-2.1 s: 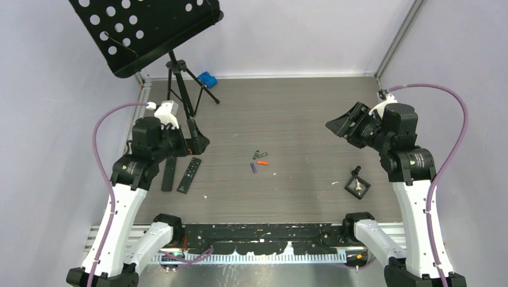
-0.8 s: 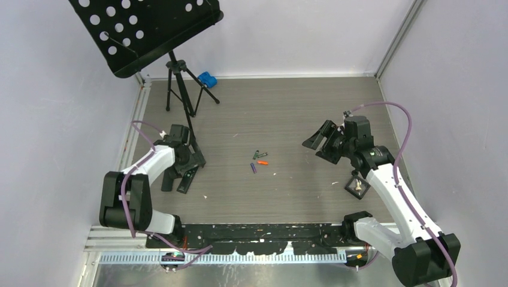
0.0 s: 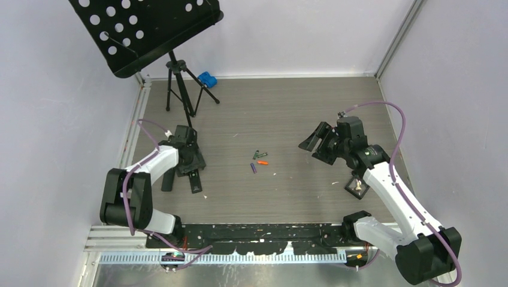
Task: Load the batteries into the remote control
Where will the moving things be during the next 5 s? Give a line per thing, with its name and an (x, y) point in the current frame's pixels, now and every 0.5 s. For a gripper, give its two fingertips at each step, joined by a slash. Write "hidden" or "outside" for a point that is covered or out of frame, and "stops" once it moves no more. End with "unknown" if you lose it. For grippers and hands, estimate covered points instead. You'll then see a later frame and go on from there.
black remote control: (194, 174) (200, 176) (233, 154) (248, 140) (248, 139) (247, 144) (244, 150) (244, 148) (247, 136) (247, 132) (248, 132)
black battery cover: hidden hidden hidden hidden hidden hidden hidden (252, 162) (257, 148) (258, 144) (260, 144)
robot's left gripper: (188, 174)/(202, 167) (196, 174)/(204, 171) (231, 151)/(237, 148) (248, 137)/(251, 133) (248, 135)/(252, 130) (245, 142)/(252, 135) (244, 145)/(245, 143) (245, 143)/(247, 142) (246, 129)/(247, 128) (245, 124)/(245, 123) (245, 124)/(245, 123)
robot's right gripper: (300, 146)/(313, 154) (295, 147)/(307, 155) (258, 152)/(270, 156) (240, 155)/(248, 158) (243, 152)/(246, 153) (243, 162)/(251, 156) (247, 160)/(255, 153) (243, 164)/(263, 150) (259, 146)/(274, 150) (249, 135)/(253, 140) (249, 135)/(250, 137)

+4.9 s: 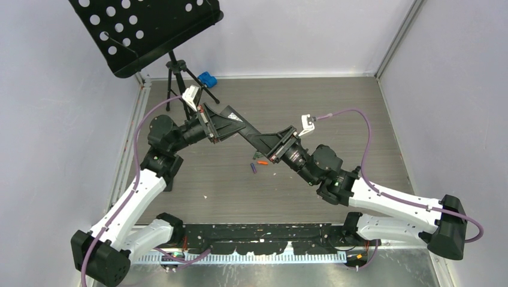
black remote control: (247, 131) (251, 135) (251, 133) (248, 126) (250, 128) (249, 130) (247, 132) (242, 142) (241, 152) (242, 154) (245, 155)
black battery cover: (259, 143) (263, 147) (265, 143) (263, 134) (265, 137) (263, 139) (260, 140) (269, 136) (294, 144) (299, 161) (299, 163)
robot's left gripper: (245, 124)/(245, 123) (249, 130)/(249, 129) (249, 130)/(250, 129) (244, 122)/(244, 121) (246, 123)/(246, 122) (247, 126)/(247, 125) (245, 130)/(247, 129) (241, 138)/(243, 137) (239, 150)/(241, 150) (241, 152)/(243, 153) (243, 151)/(245, 152)
robot's right gripper: (248, 136)/(250, 138) (258, 143)/(258, 143) (261, 141)/(261, 143) (266, 140)/(270, 145) (265, 137)/(272, 142) (267, 136)/(272, 140) (269, 138)/(271, 140) (272, 136)/(274, 138) (301, 147)/(303, 149) (302, 159)/(309, 165) (280, 145)/(292, 149)

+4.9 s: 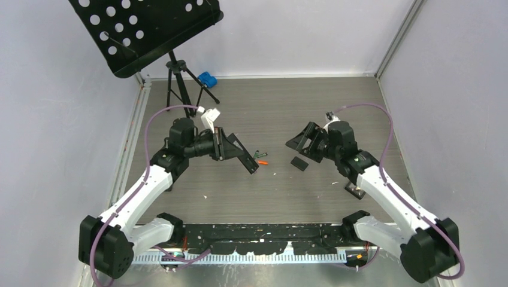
black remote control: (243, 154) (250, 159) (250, 153) (249, 142) (248, 138) (230, 140) (216, 145) (214, 147) (214, 148) (216, 151) (220, 152)
purple battery: hidden hidden hidden (253, 168) (253, 168) (253, 168) (253, 168) (253, 168) (254, 169) (258, 172) (265, 177)
robot's left gripper: (242, 151)/(243, 152) (251, 156)/(251, 157) (251, 151)/(251, 152) (251, 134)/(252, 136) (250, 127)/(251, 128) (230, 129)/(232, 129) (212, 138)/(214, 138) (211, 140)/(213, 139) (211, 141)/(213, 140) (216, 143)/(218, 143) (222, 146)/(224, 145)
robot's right gripper: (286, 144)/(299, 151) (257, 167)/(263, 160) (252, 168)/(253, 165) (247, 157)/(248, 156) (246, 152)/(247, 151) (250, 146)/(261, 146) (251, 159)/(257, 158) (251, 166)/(256, 164) (253, 166)/(255, 166) (258, 169)/(260, 168) (270, 179)/(273, 178)

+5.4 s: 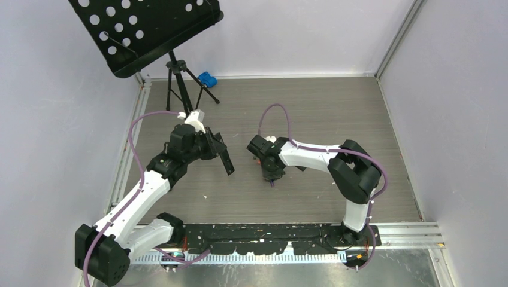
black remote control: (224, 154) (236, 150) (245, 144) (250, 140) (251, 139) (252, 138) (252, 136) (252, 135) (252, 133) (251, 130) (250, 128)
purple battery: (271, 182) hidden (260, 149) (258, 151) (257, 152) (257, 151) hidden hidden (259, 145) (260, 143) hidden
robot's left gripper: (223, 146)/(225, 146) (232, 144)/(234, 144) (245, 135)/(246, 135) (250, 131)/(250, 130) (252, 130)/(252, 129) (252, 129)/(252, 128) (252, 128)/(252, 126) (252, 126)/(252, 125) (251, 125)/(252, 124) (248, 121)/(249, 120) (247, 118)/(247, 117)
robot's right gripper: (270, 180)/(273, 179) (272, 174)/(274, 173) (263, 139)/(265, 139) (256, 145)/(258, 144) (253, 147)/(255, 146) (253, 151)/(256, 148) (254, 143)/(257, 142) (253, 142)/(260, 138) (257, 143)/(271, 138) (258, 134)/(269, 144) (250, 128)/(256, 140)

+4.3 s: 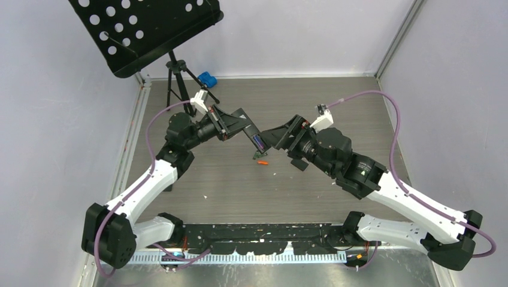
black remote control: (252, 131) (251, 128) (249, 126) (249, 126) (248, 128) (242, 139) (239, 147) (238, 147) (237, 146) (237, 145) (243, 144)
purple battery: (260, 143) hidden hidden hidden (256, 142) (248, 153) (244, 162) (243, 161) (242, 160) (243, 159) (247, 159)
orange battery: (263, 163) (263, 163) (263, 163) (263, 163) (263, 163) (263, 163) (263, 163) hidden hidden hidden (267, 152)
robot's left gripper: (250, 122)/(250, 121) (247, 119)/(247, 118) (247, 117)/(247, 116) (246, 115)/(246, 113) (247, 118)/(247, 117) (243, 131)/(244, 132) (240, 139)/(241, 140) (239, 139)/(240, 139) (238, 137)/(239, 137) (237, 136)/(239, 136) (241, 134)/(242, 134)
robot's right gripper: (262, 133)/(276, 140) (250, 128)/(257, 141) (250, 130)/(255, 138) (251, 132)/(253, 136) (249, 128)/(255, 137) (270, 140)/(281, 140) (270, 154)/(283, 153) (263, 165)/(273, 159) (263, 165)/(267, 161) (267, 168)/(268, 167) (268, 152)/(269, 152)

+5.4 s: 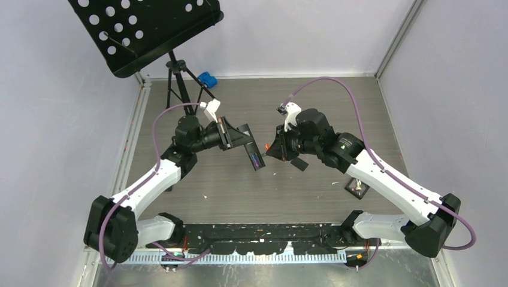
black remote control: (252, 147) (253, 146) (254, 146) (254, 146) (254, 144) (256, 134) (255, 130) (255, 129) (253, 129) (252, 129) (254, 138)
purple battery: (255, 161) (257, 160) (258, 159) (259, 159) (259, 157) (263, 143) (261, 140) (260, 139) (260, 138) (258, 139) (259, 151)
orange battery: (268, 148) (265, 154) (263, 156) (263, 157) (263, 155) (266, 142) (264, 137) (264, 136) (263, 136) (262, 136) (262, 150)
robot's left gripper: (251, 138)/(252, 138) (252, 138)/(253, 137) (253, 138)/(254, 137) (253, 138)/(254, 137) (254, 137)/(255, 136) (253, 126)/(253, 124) (253, 123)/(252, 121) (252, 122)/(252, 120) (252, 121)/(251, 120) (251, 122)/(250, 120) (253, 130)/(254, 129)
robot's right gripper: (269, 152)/(270, 152) (265, 159)/(266, 158) (265, 159)/(267, 157) (263, 160)/(267, 158) (259, 156)/(274, 150) (273, 138)/(287, 142) (266, 133)/(275, 141) (264, 134)/(268, 139) (261, 134)/(264, 136) (259, 132)/(264, 139) (268, 137)/(278, 141)

